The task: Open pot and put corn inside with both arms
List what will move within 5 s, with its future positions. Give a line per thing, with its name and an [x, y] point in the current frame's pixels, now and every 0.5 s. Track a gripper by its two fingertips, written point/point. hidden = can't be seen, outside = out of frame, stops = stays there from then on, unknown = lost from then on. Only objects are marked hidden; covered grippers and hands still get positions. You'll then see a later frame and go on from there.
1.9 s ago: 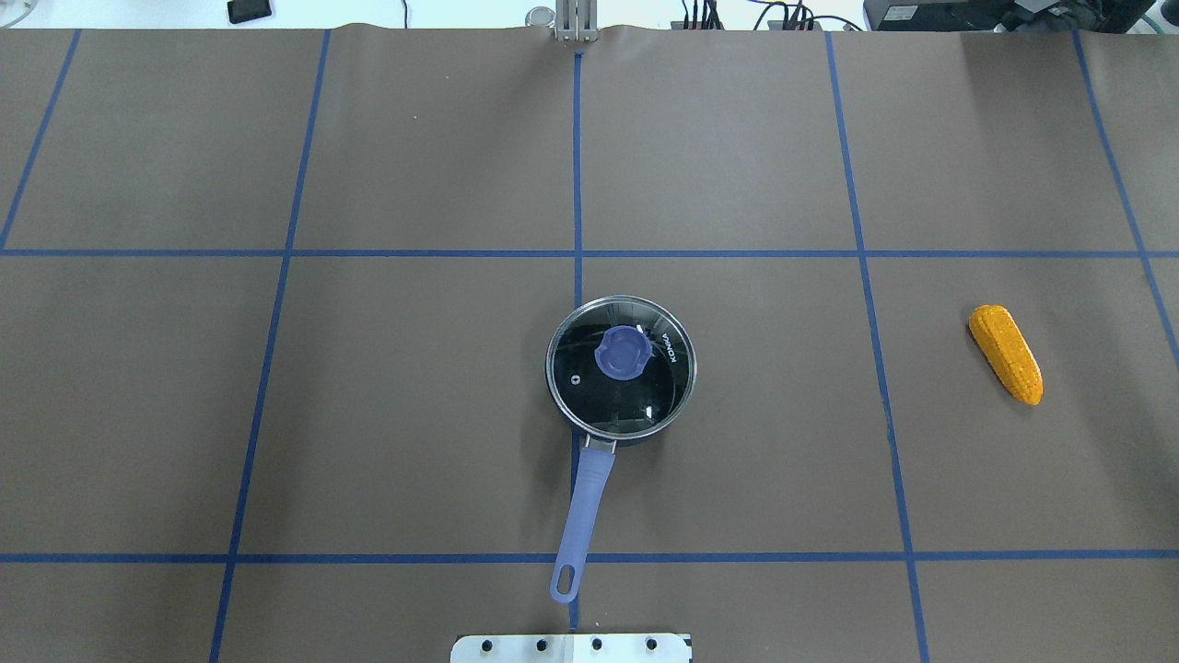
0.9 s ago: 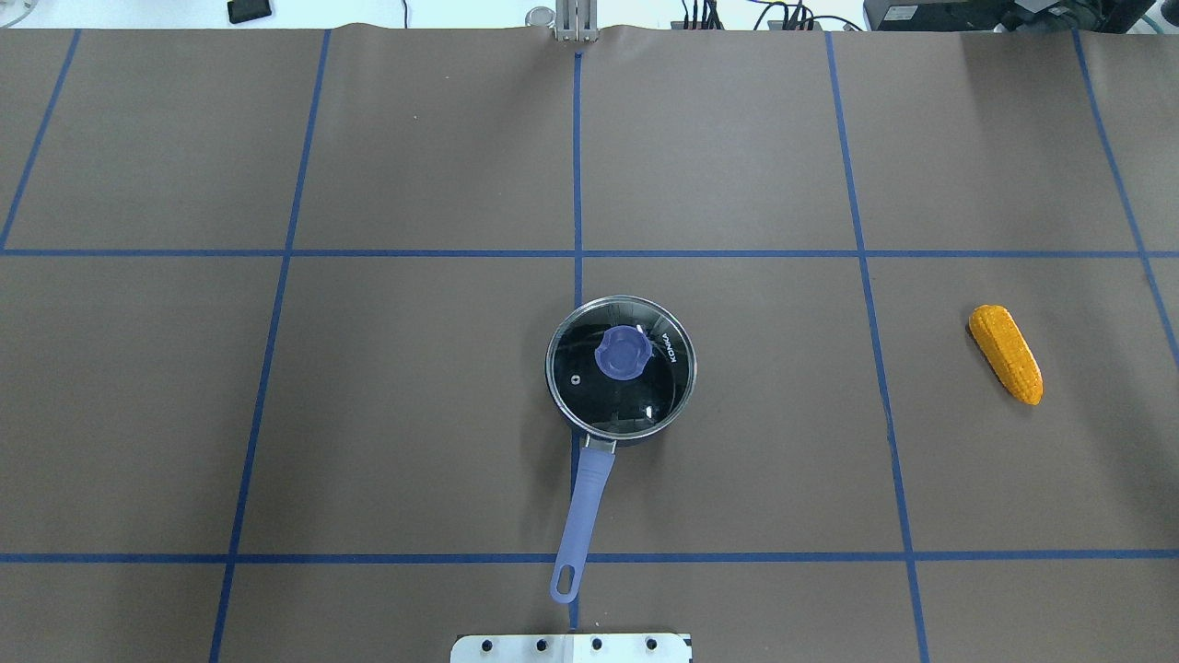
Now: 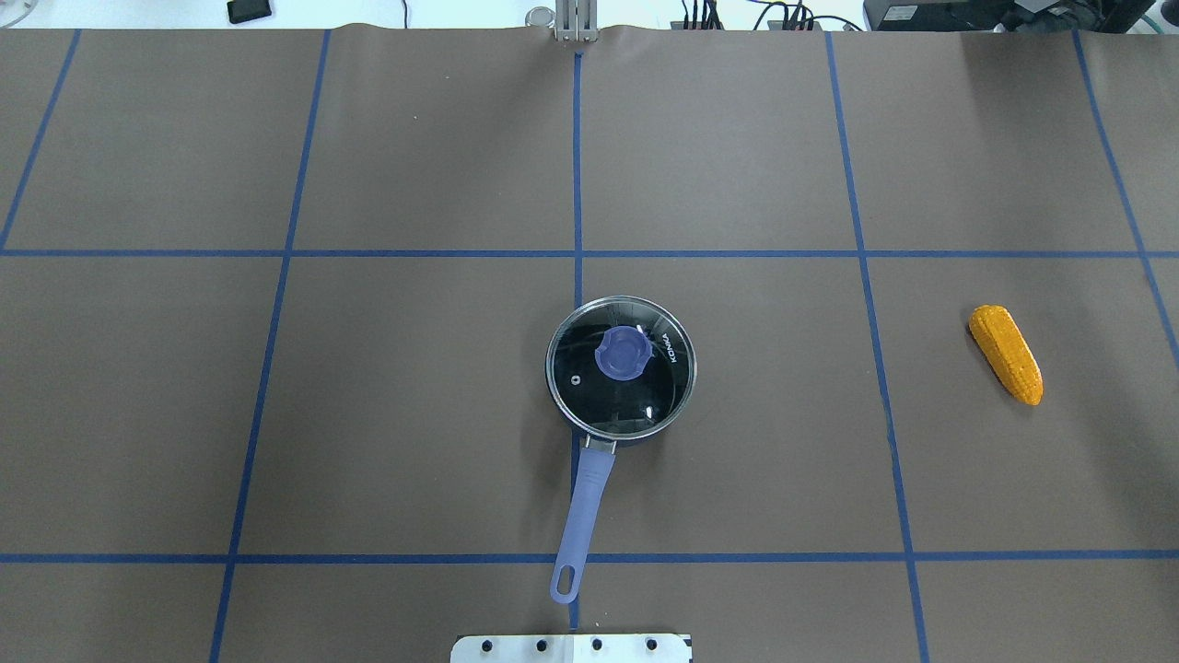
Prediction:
glass lid with blue knob: [621, 367] [621, 367] [621, 367] [621, 367] [621, 367] [621, 367] [621, 367] [554, 362] [432, 353] [284, 347] [138, 362]
robot's left gripper: outside [108, 190]/[165, 218] [352, 243]/[421, 270] [513, 289]/[589, 313] [569, 321]/[647, 339] [587, 341]/[663, 358] [596, 345]/[661, 359] [599, 335]/[649, 347] [480, 329]/[530, 352] [269, 315]/[308, 347] [116, 334]/[142, 370]

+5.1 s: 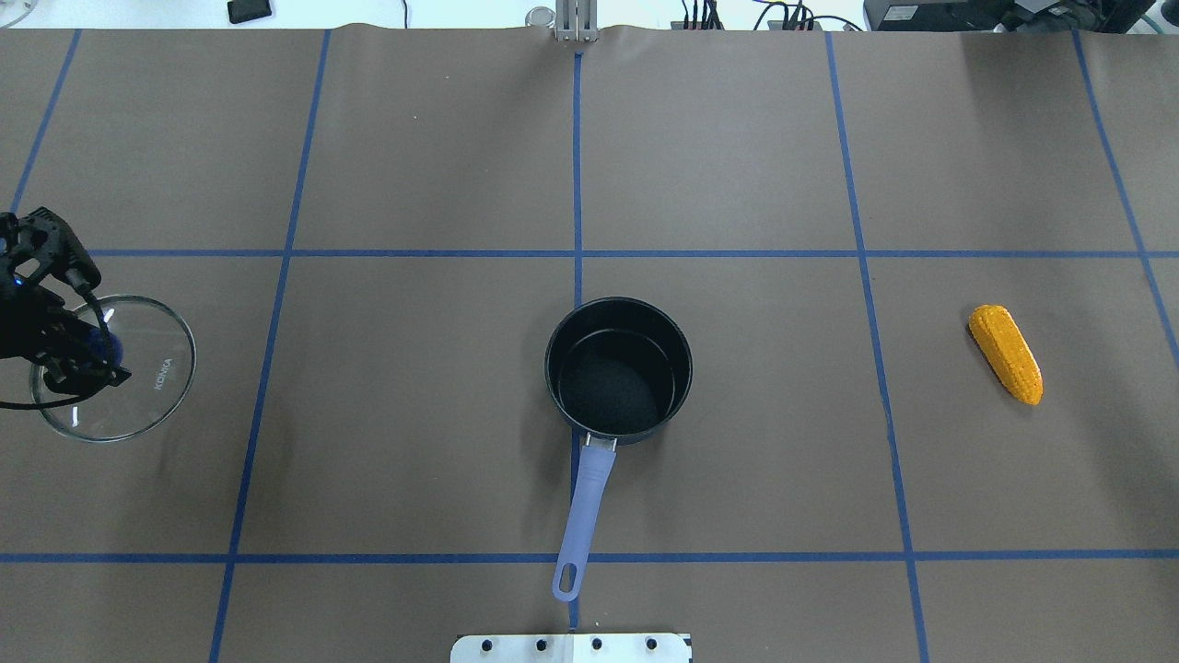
glass lid with blue knob: [112, 368] [106, 385] [110, 389] stops
yellow corn cob: [1006, 354] [1006, 354] [1006, 354] [1006, 354] [1006, 354] [1006, 354] [1003, 352] [966, 330] [838, 306] [689, 325] [620, 358]
robot's left gripper: [103, 341]/[126, 378] [95, 363]/[113, 398] [81, 349]/[108, 400] outside outside outside outside outside outside outside outside
robot's right gripper: outside outside outside outside [1085, 247]/[1151, 238] [997, 324]/[1061, 313] [976, 350]/[1025, 338] [948, 331]/[974, 325] [810, 263]/[837, 263] [648, 283]/[680, 287] [591, 332]/[645, 337]

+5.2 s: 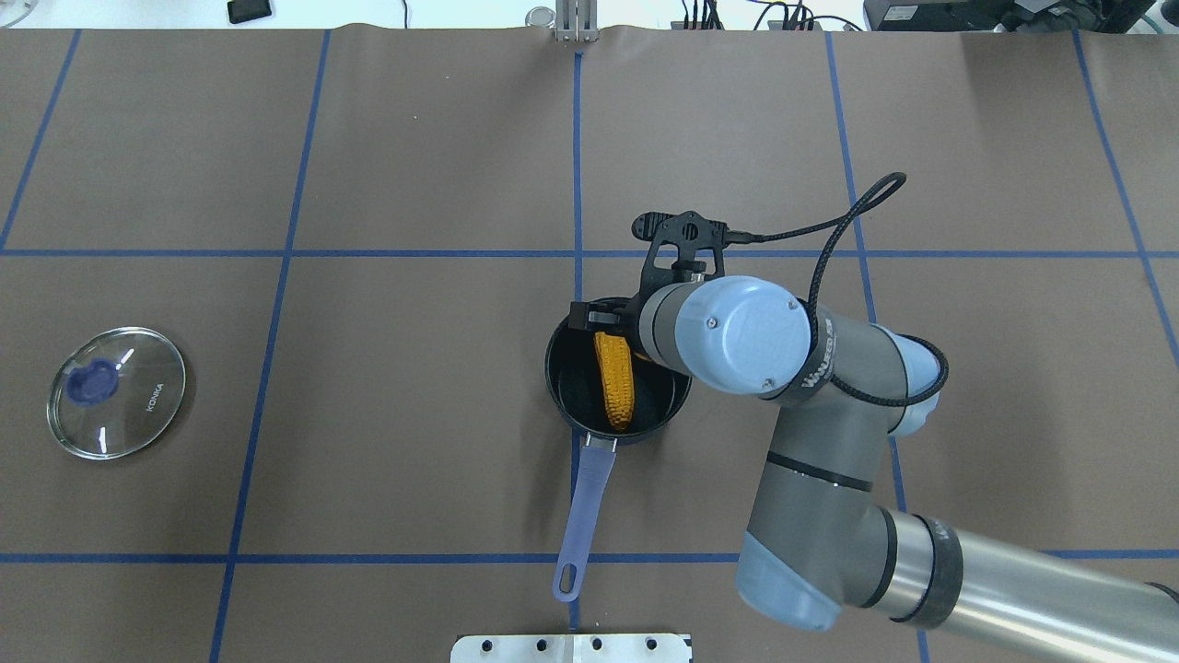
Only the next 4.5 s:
robot's right gripper: [591, 316]/[661, 323] [728, 168]/[803, 172] [993, 80]/[1066, 71] outside outside outside outside outside stops

